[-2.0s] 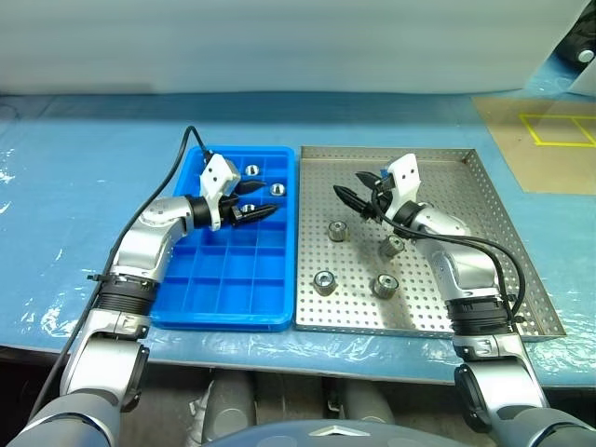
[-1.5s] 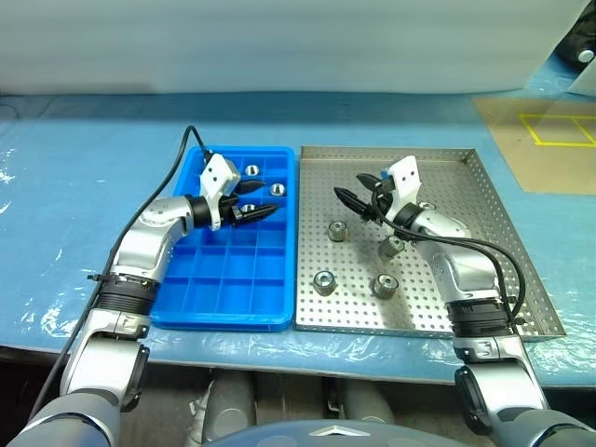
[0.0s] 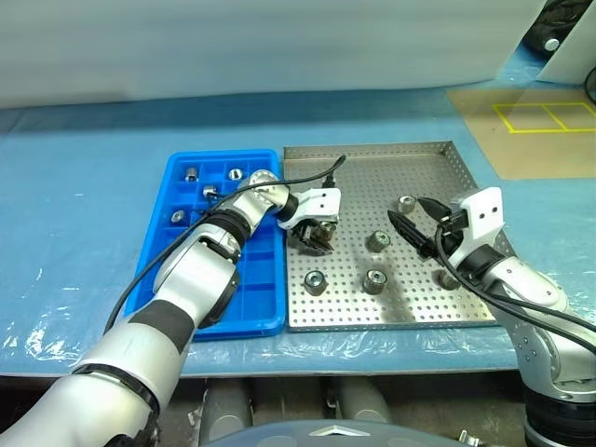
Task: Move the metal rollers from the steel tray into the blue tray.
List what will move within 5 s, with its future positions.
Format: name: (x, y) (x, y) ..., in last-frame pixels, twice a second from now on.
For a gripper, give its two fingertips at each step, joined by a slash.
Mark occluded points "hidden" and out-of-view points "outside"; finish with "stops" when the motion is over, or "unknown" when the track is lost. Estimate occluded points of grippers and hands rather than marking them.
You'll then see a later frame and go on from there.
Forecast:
metal roller: (324, 230) (321, 232) (317, 231) (315, 224) (284, 185) (204, 202) (183, 238) (197, 253) (205, 248) hidden (172, 264)
metal roller: (377, 241) (376, 241) (373, 240) (373, 240) (373, 240) (401, 251) hidden hidden (414, 256) (402, 250) (378, 241)
metal roller: (374, 281) (374, 280) (371, 279) (371, 279) (371, 279) (395, 291) (407, 298) (405, 297) (405, 296) (395, 290) (375, 280)
metal roller: (315, 282) (314, 282) (311, 282) (311, 282) (311, 282) (332, 285) (346, 287) (343, 287) (343, 286) (333, 284) (316, 280)
metal roller: (405, 205) (404, 204) (400, 203) (399, 202) hidden hidden (455, 225) (452, 224) hidden hidden (407, 205)
metal roller: (450, 277) hidden hidden hidden hidden hidden (498, 310) hidden hidden (474, 293) (451, 277)
left gripper: (333, 250)/(336, 226) (334, 248)/(332, 233) (332, 246)/(330, 230) (332, 240)/(332, 223) (302, 201)/(305, 179) (226, 212)/(223, 189) (208, 242)/(199, 222) (216, 255)/(207, 231) (254, 227)/(247, 193) (322, 222)/(317, 187) (382, 228)/(378, 192)
right gripper: (387, 210)/(417, 198) (370, 248)/(393, 229) (367, 249)/(391, 229) (365, 245)/(388, 226) (342, 220)/(363, 199) (285, 201)/(296, 173) (260, 227)/(264, 197) (269, 231)/(273, 202) (289, 218)/(296, 190) (348, 214)/(365, 192) (387, 223)/(414, 204)

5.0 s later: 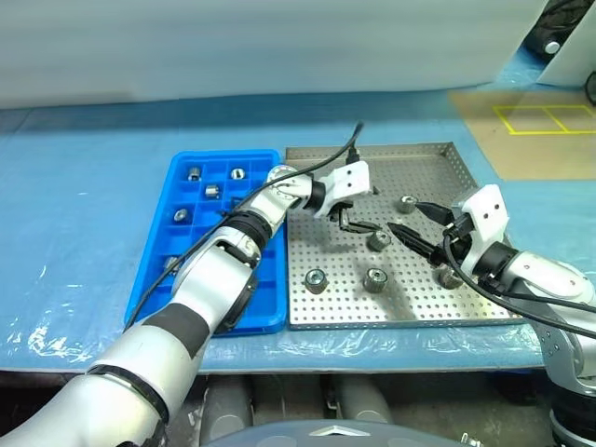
metal roller: (172, 264) (167, 270) (167, 271) (168, 270) (171, 268) (174, 266) (189, 257) (195, 252) (198, 251) (197, 252) hidden
metal roller: (378, 241) (372, 238) (372, 238) (342, 226) (307, 210) (271, 195) (243, 199) (232, 219) (229, 229) (227, 232) hidden
metal roller: (375, 280) (370, 277) (370, 277) (371, 279) (375, 280) (378, 282) (391, 288) (397, 291) (399, 292) (397, 291) (379, 281)
metal roller: (316, 280) (311, 280) (311, 280) (313, 282) (316, 282) (319, 282) (329, 284) (334, 285) (336, 285) (334, 285) (319, 280)
metal roller: (451, 277) (443, 272) (443, 272) (446, 274) (451, 277) (456, 279) hidden hidden hidden (478, 298) (455, 281)
left gripper: (382, 228)/(378, 192) (380, 255)/(377, 226) (378, 262)/(382, 237) (348, 246)/(351, 222) (312, 226)/(313, 204) (276, 207)/(275, 185) (248, 213)/(243, 190) (236, 231)/(231, 210) (239, 232)/(228, 197) (296, 170)/(290, 134) (340, 239)/(342, 203)
right gripper: (387, 223)/(414, 204) (398, 227)/(426, 210) (400, 230)/(431, 213) (384, 224)/(410, 206) (362, 217)/(384, 197) (340, 210)/(359, 187) (319, 209)/(333, 185) (307, 210)/(318, 184) (304, 210)/(316, 184) (341, 200)/(358, 176) (375, 225)/(399, 206)

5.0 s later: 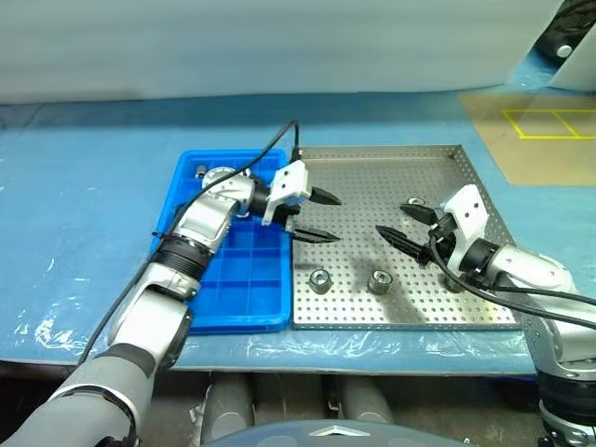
metal roller: hidden hidden (169, 269) (166, 272) (163, 275) (161, 277) (167, 274) (196, 257) (207, 249) (206, 249) hidden
metal roller: hidden hidden (198, 243) (195, 245) (192, 247) (190, 249) (196, 246) (224, 235) (237, 229) stops
metal roller: (379, 281) (376, 280) (372, 279) (369, 277) (367, 275) (361, 259) (336, 226) (249, 217) (210, 288) (211, 285) (221, 285)
metal roller: (319, 280) (317, 281) (313, 281) (310, 281) (308, 280) (308, 281) (314, 282) (336, 287) (344, 286) stops
metal roller: (414, 207) (408, 204) (403, 202) (398, 201) (394, 200) (393, 199) (402, 201) (438, 216) hidden hidden hidden
metal roller: (455, 281) (449, 277) (445, 273) (443, 270) (441, 267) (441, 266) hidden (479, 296) hidden hidden hidden
left gripper: (340, 239)/(342, 203) (338, 277)/(350, 248) (366, 293)/(383, 263) (371, 295)/(383, 267) (376, 294)/(383, 270) (375, 278)/(379, 256) (354, 244)/(357, 221) (270, 233)/(270, 206) (232, 304)/(233, 275) (234, 300)/(233, 273) (241, 284)/(240, 254)
right gripper: (375, 225)/(399, 206) (384, 228)/(410, 209) (386, 237)/(413, 218) (393, 259)/(418, 238) (397, 286)/(419, 262) (389, 294)/(411, 270) (370, 282)/(388, 257) (329, 250)/(337, 223) (307, 255)/(311, 226) (311, 258)/(314, 229) (314, 256)/(317, 227)

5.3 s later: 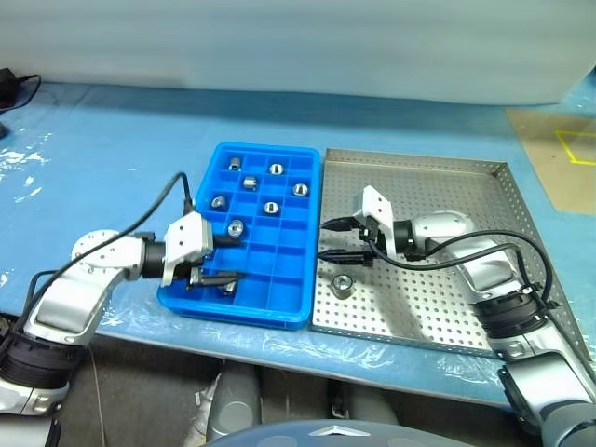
metal roller: hidden hidden hidden (196, 251) (196, 251) (202, 248) (204, 247) (197, 250) (189, 254) hidden (177, 262)
metal roller: (236, 228) (233, 229) (230, 230) (228, 231) (227, 230) (232, 227) (234, 227) hidden hidden (203, 238) hidden
metal roller: (227, 285) (225, 285) (222, 286) (220, 286) (219, 287) (223, 283) (226, 282) (219, 285) (207, 291) (201, 295) (203, 294)
metal roller: (342, 286) (340, 285) (337, 281) (336, 265) (310, 226) (264, 239) (262, 254) (255, 262) (242, 265) (235, 266) (237, 266)
metal roller: hidden (444, 220) (442, 219) (439, 217) hidden (444, 220) (447, 220) (438, 217) (420, 210) (410, 205) (402, 206)
metal roller: hidden hidden hidden hidden hidden (486, 300) (487, 301) (479, 296) (464, 285) (454, 278) (454, 278)
left gripper: (246, 275)/(245, 243) (261, 278)/(260, 245) (267, 286)/(266, 253) (258, 263)/(256, 231) (232, 245)/(227, 215) (216, 262)/(208, 233) (222, 258)/(213, 228) (260, 255)/(254, 225) (300, 254)/(298, 224) (302, 257)/(302, 227) (293, 260)/(292, 231)
right gripper: (316, 255)/(319, 226) (329, 284)/(332, 254) (330, 293)/(334, 268) (330, 277)/(335, 256) (305, 239)/(309, 217) (262, 251)/(265, 230) (258, 252)/(262, 222) (316, 223)/(329, 195) (385, 193)/(410, 174) (396, 199)/(424, 186) (382, 209)/(403, 198)

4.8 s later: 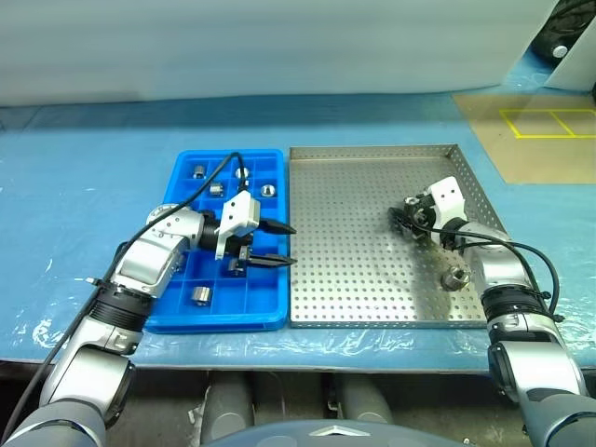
metal roller: (176, 263) (179, 261) (184, 258) (196, 250) (201, 247) hidden hidden hidden hidden hidden hidden
metal roller: hidden hidden (215, 234) (226, 230) (231, 227) (233, 227) hidden hidden hidden hidden (202, 241)
metal roller: (201, 295) (204, 293) (207, 292) (218, 286) (222, 284) (223, 283) (214, 288) (196, 298) stops
metal roller: (237, 266) (240, 266) (243, 265) (254, 262) (259, 260) (260, 260) (250, 263) (232, 268) stops
metal roller: (412, 205) (371, 209) (321, 215) (288, 222) (283, 231) (286, 234) hidden hidden hidden hidden hidden
metal roller: (454, 278) hidden hidden (490, 301) (489, 300) hidden hidden (452, 274) (450, 271) (447, 264) (405, 240)
left gripper: (297, 261)/(296, 232) (282, 256)/(280, 227) (263, 251)/(260, 220) (237, 253)/(230, 223) (226, 248)/(218, 219) (251, 247)/(246, 217) (294, 255)/(293, 225) (334, 268)/(338, 236) (327, 271)/(332, 239) (318, 270)/(321, 238) (292, 258)/(294, 227)
right gripper: (390, 208)/(415, 196) (353, 215)/(369, 201) (304, 225)/(312, 206) (274, 235)/(278, 214) (271, 240)/(274, 214) (288, 230)/(292, 198) (345, 241)/(358, 212) (420, 270)/(444, 245) (435, 275)/(459, 256) (432, 269)/(449, 255) (391, 248)/(405, 231)

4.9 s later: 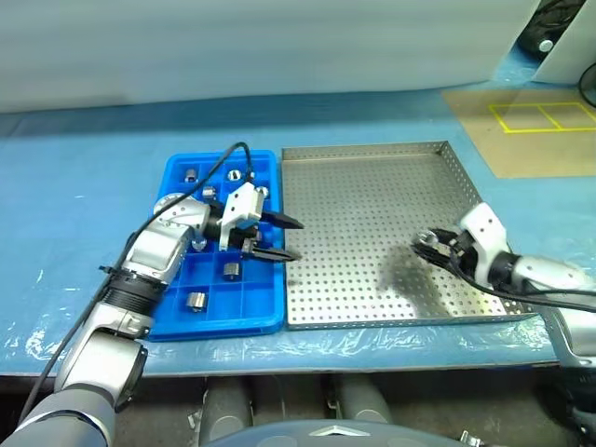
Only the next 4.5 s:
metal roller: hidden (185, 260) (208, 248) (210, 247) hidden hidden (187, 258) stops
metal roller: (199, 242) (215, 236) (238, 228) (240, 226) (231, 230) (213, 236) stops
metal roller: (197, 301) (209, 293) (228, 284) (231, 283) (222, 286) (207, 293) stops
metal roller: (231, 270) (245, 267) (264, 262) (266, 261) (258, 262) (243, 266) stops
metal roller: hidden (270, 237) (290, 235) (292, 235) (284, 235) (268, 237) stops
metal roller: (426, 239) (319, 244) (295, 271) (283, 295) (277, 298) (263, 301) stops
left gripper: (301, 257)/(304, 227) (259, 260)/(258, 228) (250, 278)/(242, 246) (253, 271)/(245, 238) (281, 243)/(277, 214) (303, 226)/(296, 202) (296, 224)/(289, 200) (294, 220)/(286, 197) (295, 217)/(286, 194) (295, 215)/(286, 191)
right gripper: (412, 245)/(428, 230) (308, 259)/(312, 236) (288, 288)/(286, 263) (288, 296)/(282, 262) (323, 238)/(331, 210) (351, 215)/(373, 198) (342, 212)/(364, 195) (336, 213)/(357, 196) (335, 210)/(356, 192) (334, 206)/(355, 189)

